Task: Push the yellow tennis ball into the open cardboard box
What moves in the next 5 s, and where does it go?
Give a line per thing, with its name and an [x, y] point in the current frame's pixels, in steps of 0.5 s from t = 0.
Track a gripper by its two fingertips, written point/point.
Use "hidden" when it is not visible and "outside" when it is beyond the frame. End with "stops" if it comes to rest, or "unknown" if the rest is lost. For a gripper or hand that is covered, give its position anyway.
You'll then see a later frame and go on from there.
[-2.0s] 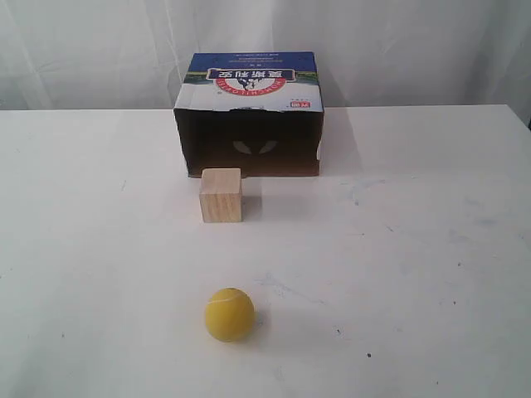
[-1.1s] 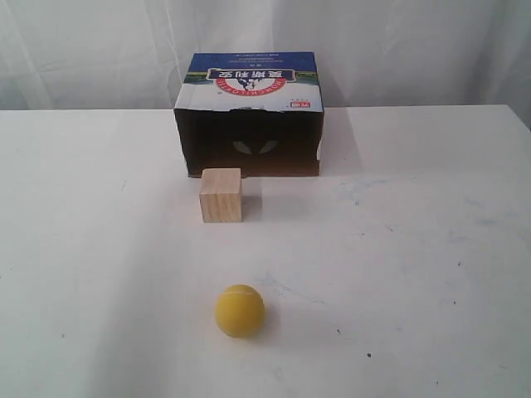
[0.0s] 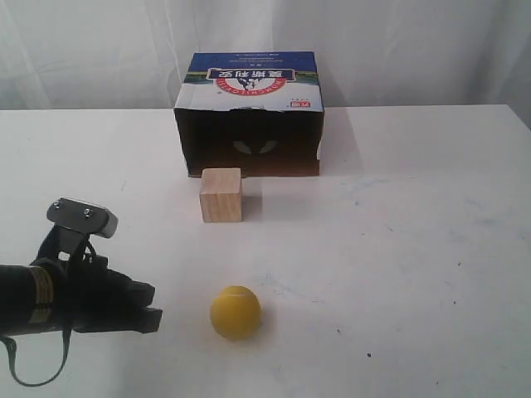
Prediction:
yellow tennis ball: [236, 313] [231, 311] [237, 312] [239, 311] [239, 311] [239, 311] [240, 310] [238, 309] [236, 308] [228, 308] [223, 307]
robot's left gripper: [187, 252]/[189, 252] [218, 274]/[220, 276] [241, 300]/[243, 302] [246, 288]/[248, 290] [247, 277]/[248, 279] [245, 270]/[247, 272] [245, 261]/[247, 263] [264, 245]/[266, 247] [251, 214]/[253, 215] [218, 262]/[221, 263] [227, 273]/[229, 274]
robot's right gripper: outside [331, 231]/[331, 231] [318, 292]/[318, 292] [318, 292]/[318, 292] [313, 289]/[313, 289] [311, 286]/[311, 286] [311, 286]/[311, 286] [311, 282]/[311, 282] [310, 274]/[310, 274] [310, 276]/[310, 276] [311, 282]/[311, 282]

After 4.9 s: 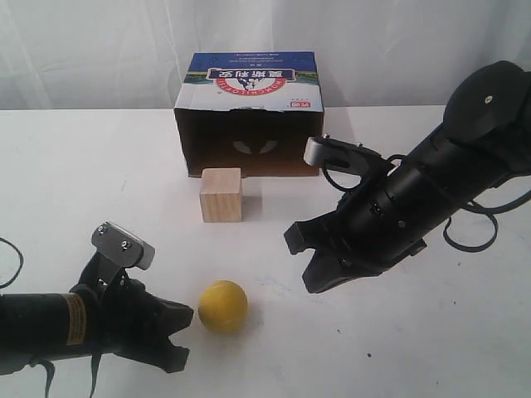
yellow tennis ball: [222, 307] [227, 307] [234, 307] [241, 308] [271, 324] [278, 327] [278, 321] [277, 305] [281, 284] [283, 277] [285, 273]
robot's left gripper: [224, 269]/[226, 270] [224, 261]/[226, 263] [241, 253]/[243, 254] [243, 251]/[246, 252] [262, 277]/[264, 279] [262, 275]/[264, 277] [272, 255]/[274, 257] [270, 238]/[272, 239] [272, 253]/[274, 254] [285, 260]/[287, 261] [315, 249]/[317, 251]
robot's right gripper: [310, 280]/[311, 280] [312, 290]/[312, 290] [315, 329]/[315, 329] [258, 365]/[258, 365] [255, 361]/[255, 361] [275, 365]/[275, 365] [267, 342]/[267, 341] [262, 304]/[262, 304] [267, 258]/[267, 258] [269, 250]/[269, 250] [272, 241]/[272, 241]

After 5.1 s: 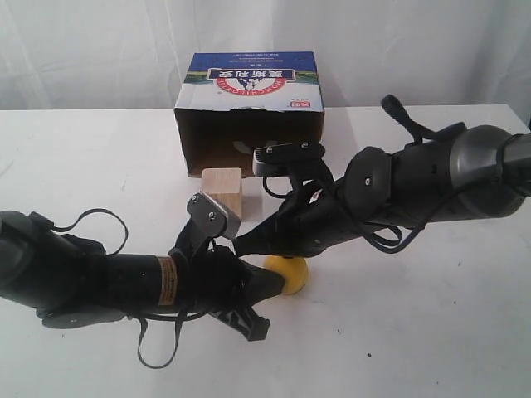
yellow tennis ball: [285, 272] [287, 269] [288, 266] [289, 262] [286, 255] [295, 250] [296, 251] [297, 252] [299, 253] [295, 259] [295, 262]
robot's left gripper: [316, 246]/[318, 248] [324, 246]/[326, 247] [321, 230]/[323, 231] [319, 222]/[321, 224] [323, 203]/[325, 205] [330, 194]/[332, 195] [333, 193]/[335, 195] [336, 192]/[338, 194] [340, 196]/[342, 198] [340, 194]/[342, 196] [258, 134]/[260, 135]
robot's right gripper: [272, 240]/[272, 240] [275, 237]/[275, 237] [280, 225]/[280, 225] [311, 260]/[311, 260] [317, 264]/[317, 264] [337, 235]/[337, 235] [344, 249]/[344, 249] [344, 249]/[344, 249] [343, 250]/[343, 250] [341, 251]/[341, 251] [314, 312]/[314, 312]

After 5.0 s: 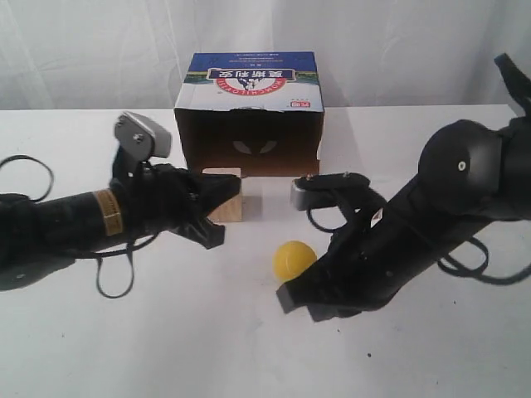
yellow tennis ball: [295, 262] [288, 265] [289, 265] [286, 256] [280, 216] hidden [247, 126] [227, 142] [229, 143] [241, 138] [246, 119]
robot's left gripper: [258, 134]/[260, 135] [136, 167]/[139, 168] [98, 197]/[102, 198] [98, 197]/[101, 198] [98, 197]/[101, 198] [98, 197]/[101, 198] [65, 205]/[68, 206] outside outside outside outside
robot's right gripper: [314, 312]/[314, 312] [297, 319]/[297, 319] [278, 304]/[278, 304] [283, 315]/[283, 315] [282, 229]/[282, 229] [268, 199]/[268, 199] [305, 207]/[305, 207] [361, 158]/[361, 158] [350, 190]/[350, 190] [448, 115]/[449, 115] outside

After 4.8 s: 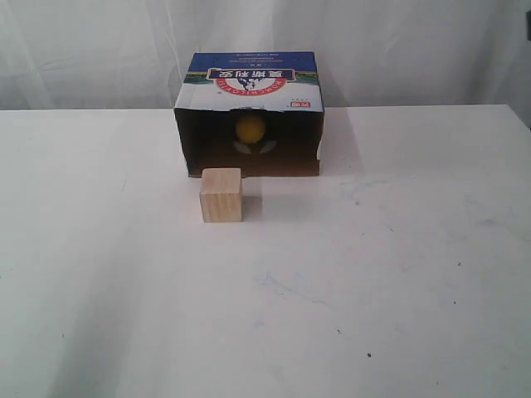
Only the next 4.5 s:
yellow tennis ball: [250, 128] [241, 107] [224, 113] [231, 119] [235, 123] [225, 115] [223, 110] [235, 113] [238, 120] [226, 123]

